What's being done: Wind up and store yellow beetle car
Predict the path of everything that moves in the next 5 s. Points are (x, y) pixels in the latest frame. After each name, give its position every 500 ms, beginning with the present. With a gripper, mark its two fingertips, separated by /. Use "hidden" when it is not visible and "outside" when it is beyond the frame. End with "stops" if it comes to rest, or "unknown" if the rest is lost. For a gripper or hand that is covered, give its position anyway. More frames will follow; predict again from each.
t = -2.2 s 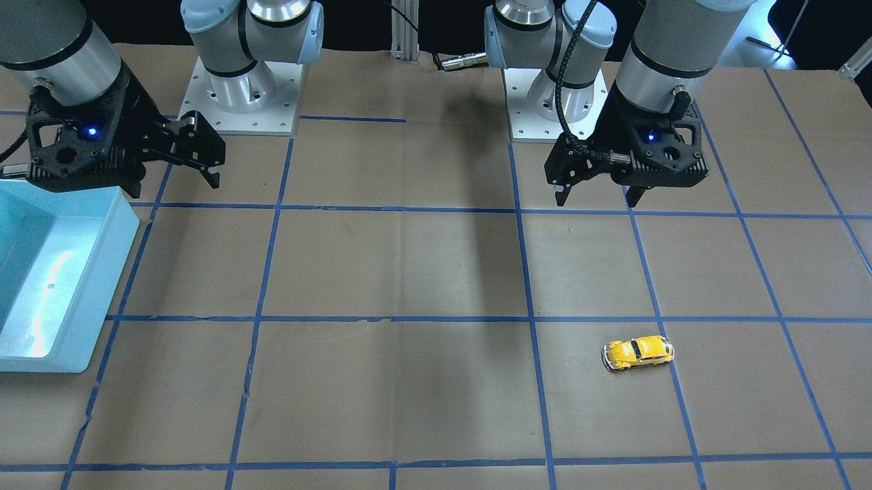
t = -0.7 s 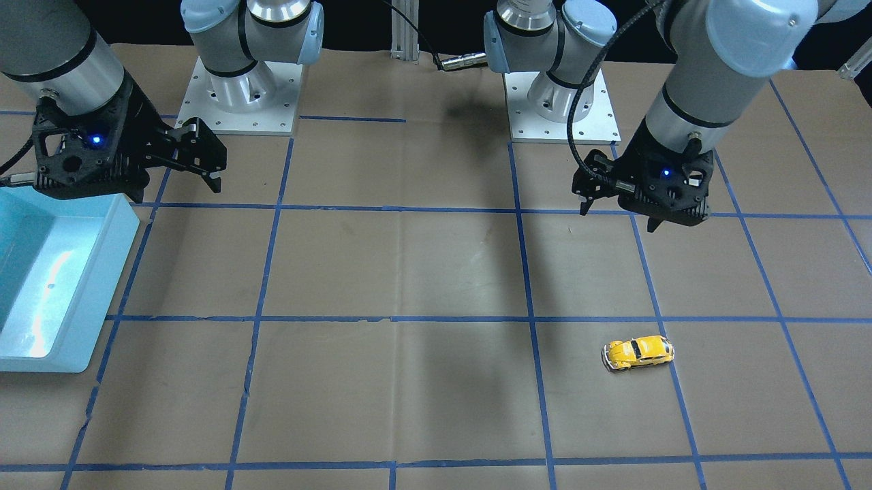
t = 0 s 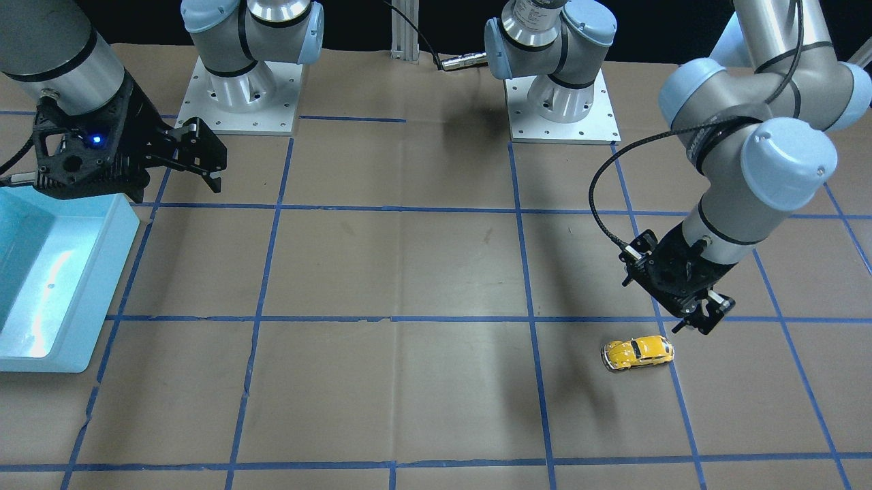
yellow beetle toy car: (638, 353) (638, 353) (638, 353) (638, 353) (638, 353) (611, 353) (583, 354) (572, 354) stops
robot's left gripper: (671, 344)/(631, 298) (660, 365)/(638, 319) (650, 371)/(633, 328) (649, 371)/(633, 331) (645, 365)/(636, 342) (631, 370)/(624, 346) (583, 368)/(580, 344) (573, 369)/(571, 345) stops

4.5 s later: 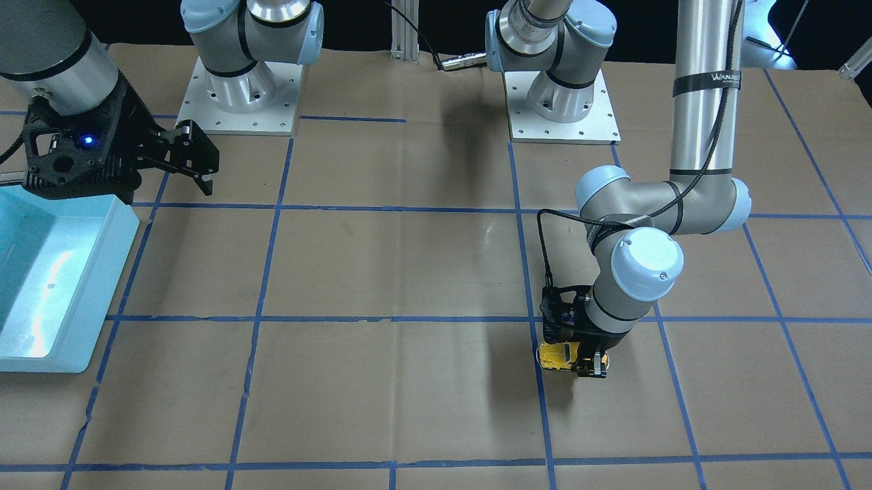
yellow beetle toy car: (572, 355) (574, 356) (576, 357) (578, 357) (579, 357) (581, 357) (582, 357) (584, 357) (584, 357) (589, 357) (592, 357)
robot's left gripper: (574, 370)/(573, 346) (575, 370)/(574, 346) (577, 370)/(575, 346) (579, 370)/(577, 346) (581, 370)/(578, 346) (582, 370)/(579, 346) (585, 371)/(582, 347) (585, 371)/(583, 347) (586, 371)/(584, 347) (591, 371)/(588, 347) (595, 371)/(592, 347)

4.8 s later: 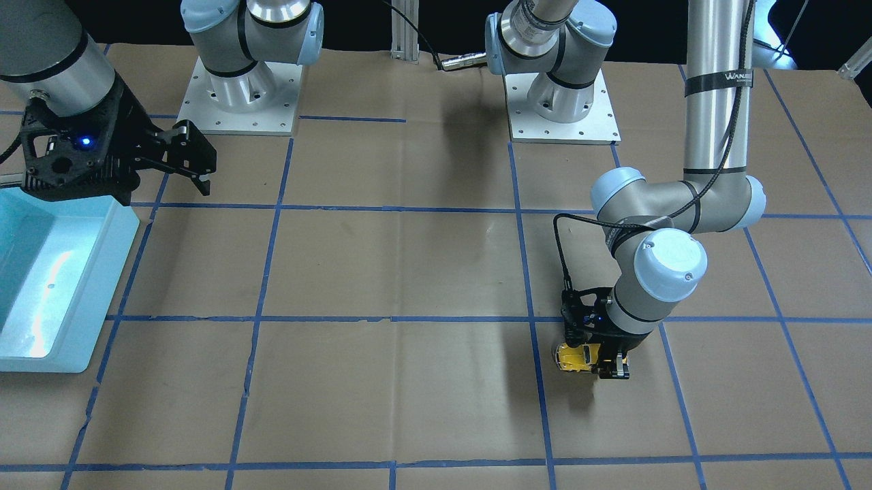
yellow beetle toy car: (591, 357) (593, 357) (596, 358) (597, 358) (597, 358) (598, 358) (600, 358) (603, 358) (607, 358) (610, 358) (614, 358)
robot's left gripper: (594, 371)/(591, 347) (597, 372)/(593, 348) (600, 372)/(596, 349) (601, 372)/(597, 348) (602, 372)/(598, 348) (603, 372)/(599, 348) (603, 373)/(599, 349) (607, 372)/(603, 348) (610, 372)/(605, 348) (613, 372)/(608, 348) (620, 372)/(614, 348)

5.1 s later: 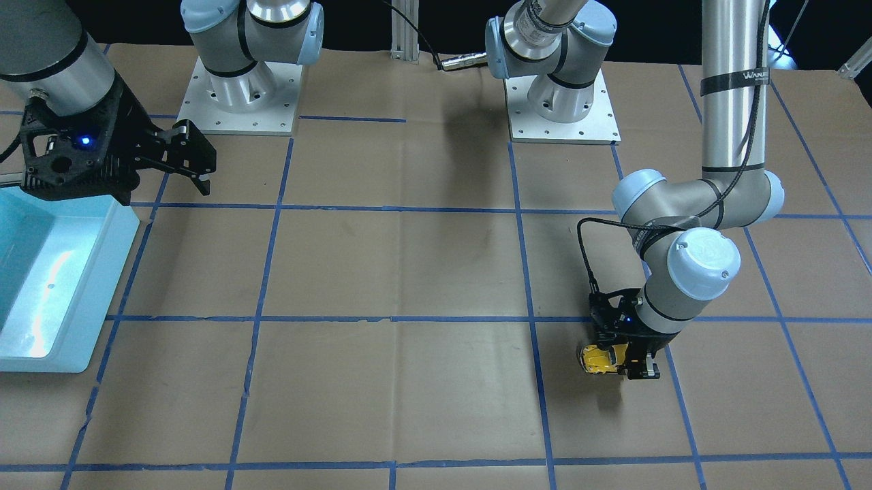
yellow beetle toy car: (614, 358) (617, 358) (620, 358) (623, 358) (624, 358) (626, 358) (630, 358) stops
robot's left gripper: (620, 372)/(615, 348) (623, 372)/(617, 349) (627, 373)/(621, 349) (629, 373)/(623, 349) (630, 373)/(624, 349) (633, 373)/(626, 349) (635, 372)/(629, 349) (639, 372)/(632, 348) stops

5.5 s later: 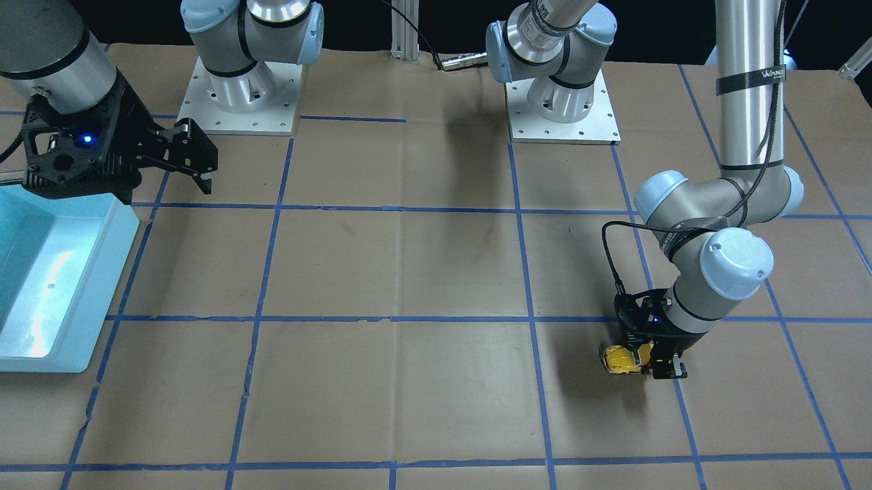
yellow beetle toy car: (638, 358) (641, 358) (645, 357) (649, 357) (649, 357) (649, 357) (649, 357) (653, 356) (660, 355) stops
robot's left gripper: (643, 372)/(637, 348) (645, 372)/(638, 348) (652, 371)/(645, 347) (654, 371)/(647, 347) (654, 371)/(648, 348) (654, 372)/(647, 348) (654, 372)/(648, 348) (658, 371)/(652, 347) (667, 369)/(660, 346) stops

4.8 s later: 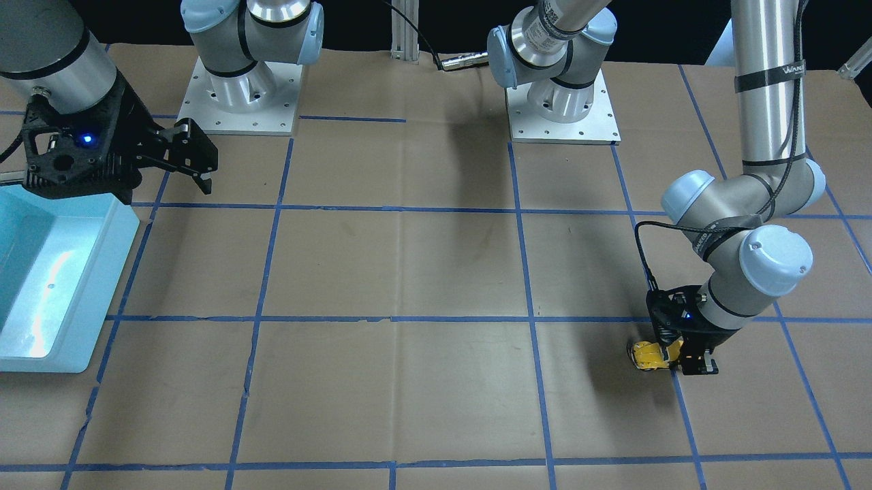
yellow beetle toy car: (665, 354) (657, 354) (648, 355) (630, 356) (607, 357) (544, 360) (485, 362) (457, 363) (429, 364) (417, 365) (417, 365)
robot's left gripper: (671, 368)/(664, 345) (676, 373)/(665, 338) (680, 365)/(658, 314) (656, 305)/(613, 256) (638, 250)/(571, 225) (656, 230)/(585, 229) (654, 223)/(585, 223) stops
robot's right gripper: (206, 189)/(132, 198) (206, 189)/(132, 198) (206, 189)/(132, 198) (205, 189)/(131, 199) (202, 190)/(128, 198) (198, 190)/(124, 198) (198, 190)/(124, 198) (197, 190)/(122, 198) (196, 190)/(122, 198) (200, 191)/(126, 200) (217, 213)/(141, 228)

